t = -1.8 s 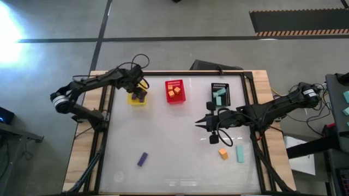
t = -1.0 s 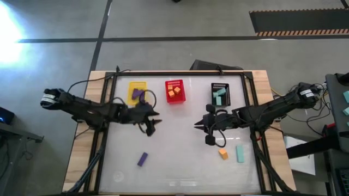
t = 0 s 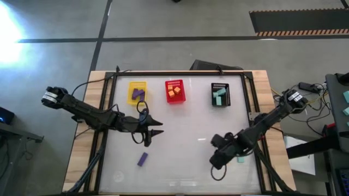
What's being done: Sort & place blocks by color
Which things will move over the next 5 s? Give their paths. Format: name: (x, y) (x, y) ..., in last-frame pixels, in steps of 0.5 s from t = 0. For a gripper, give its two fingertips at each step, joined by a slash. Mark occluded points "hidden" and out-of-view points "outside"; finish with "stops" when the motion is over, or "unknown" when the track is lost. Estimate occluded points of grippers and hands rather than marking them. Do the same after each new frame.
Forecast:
orange wedge block: hidden hidden (223, 153) (223, 153) (222, 153) hidden hidden (178, 95) (174, 92) (173, 97) (173, 99)
robot's right gripper: (215, 155)/(216, 154) (224, 155)/(224, 154) (223, 157)/(227, 154) (222, 156)/(228, 151) (220, 156)/(224, 152) (219, 154)/(222, 152) (196, 136)/(198, 133) (177, 97)/(179, 94) (173, 93)/(175, 90) (172, 93)/(176, 89) (172, 97)/(176, 92)

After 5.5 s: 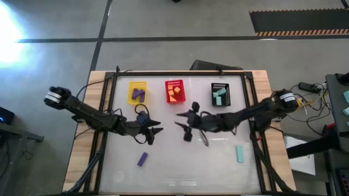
purple rectangular block: (142, 159) (142, 159) hidden hidden hidden hidden hidden (141, 95) (140, 94) stops
robot's left gripper: (161, 124)/(163, 128) (158, 132)/(161, 136) (146, 152)/(150, 156) (142, 156)/(146, 160) (142, 156)/(146, 160) (144, 154)/(146, 157) (148, 131)/(150, 133) (140, 90)/(143, 92) (131, 87)/(134, 90) (132, 87)/(135, 89) (132, 86)/(137, 90)
robot's right gripper: (175, 120)/(177, 114) (184, 128)/(185, 122) stops

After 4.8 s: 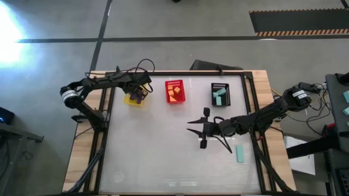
teal rectangular block: (240, 154) (240, 154) (240, 154) hidden hidden hidden hidden hidden hidden hidden (221, 94)
robot's left gripper: (132, 86)/(136, 90) (140, 91)/(145, 95) (160, 114)/(162, 120) (160, 116)/(162, 122) (160, 116)/(162, 122) (160, 116)/(162, 122) (160, 116)/(163, 122) (161, 115)/(164, 121) (161, 115)/(164, 121) (161, 115)/(163, 121) (161, 132)/(159, 139)
robot's right gripper: (187, 128)/(187, 123) (188, 129)/(188, 124) (201, 150)/(202, 147) (237, 150)/(242, 147) (238, 153)/(244, 150) (236, 153)/(241, 150) (226, 148)/(228, 146) (213, 101)/(217, 99) (218, 89)/(223, 87) (214, 92)/(219, 89) (196, 117)/(197, 112)

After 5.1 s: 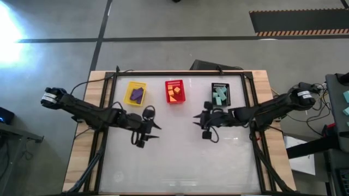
robot's left gripper: (161, 130)/(159, 137) (152, 126)/(152, 129) (145, 124)/(145, 125) (141, 124)/(141, 125) stops
robot's right gripper: (193, 121)/(194, 117) (197, 118)/(197, 117) (207, 116)/(207, 115) (213, 116)/(213, 115) (215, 115)/(215, 114) (219, 115)/(219, 114) stops

